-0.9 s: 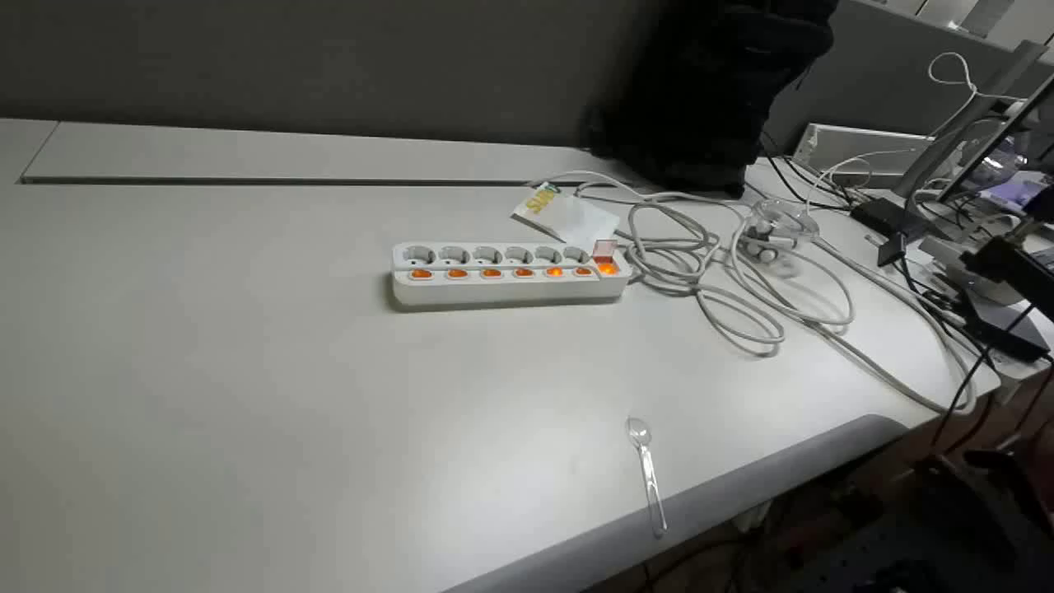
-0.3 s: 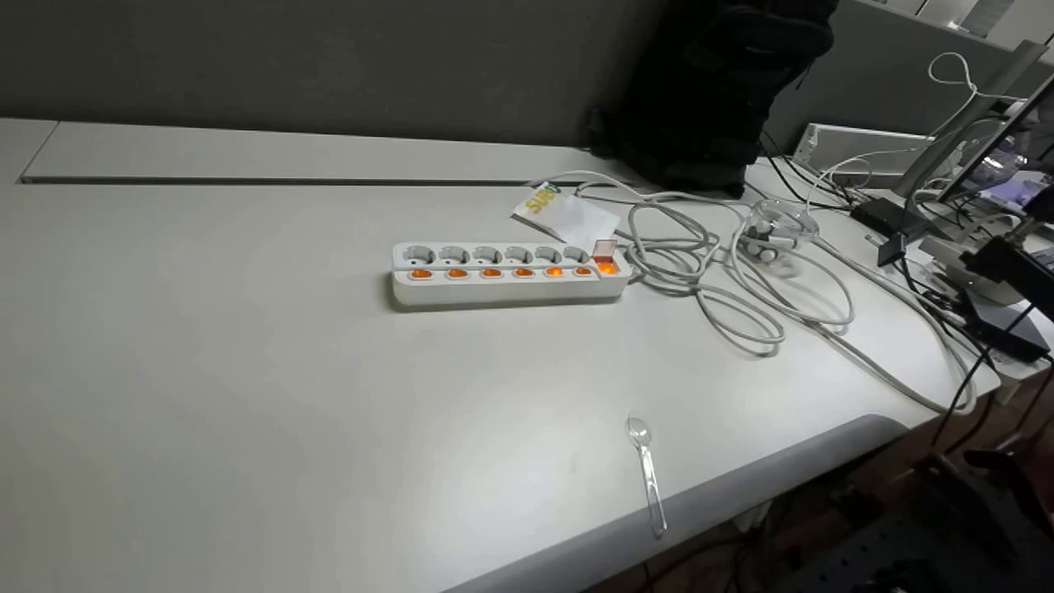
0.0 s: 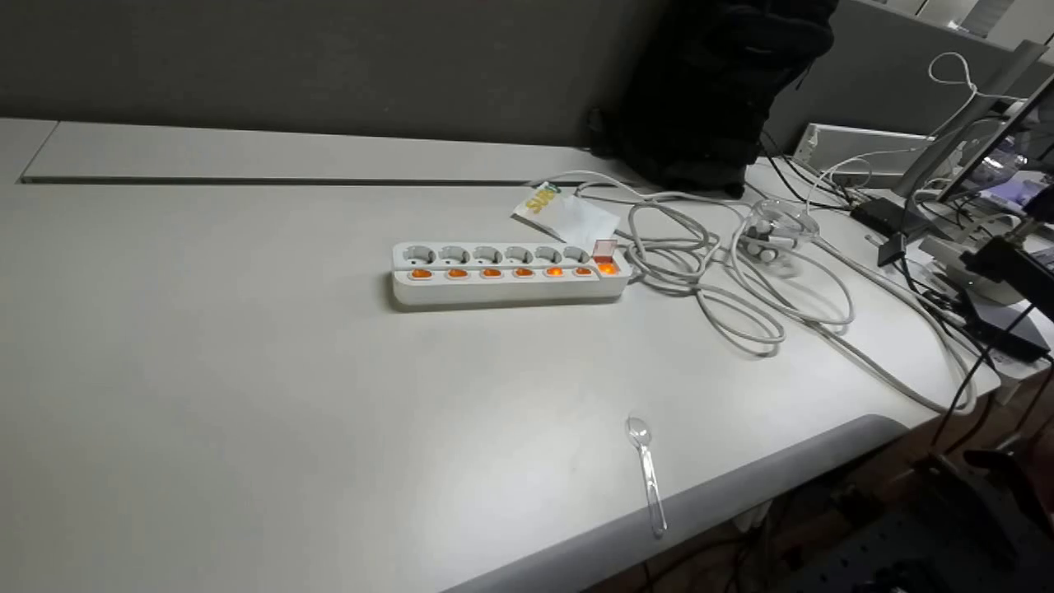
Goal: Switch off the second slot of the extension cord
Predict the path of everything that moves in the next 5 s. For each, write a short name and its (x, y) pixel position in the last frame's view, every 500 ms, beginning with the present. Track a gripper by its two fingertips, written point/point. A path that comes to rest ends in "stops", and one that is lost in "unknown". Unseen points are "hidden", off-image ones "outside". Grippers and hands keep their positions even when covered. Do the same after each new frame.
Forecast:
black robot gripper: outside outside (688, 119)/(715, 124) (663, 156)/(682, 159) (638, 193)/(649, 195) (614, 226)/(621, 228) (593, 253)/(600, 255) (573, 280)/(579, 282) (565, 275)/(571, 275) stops

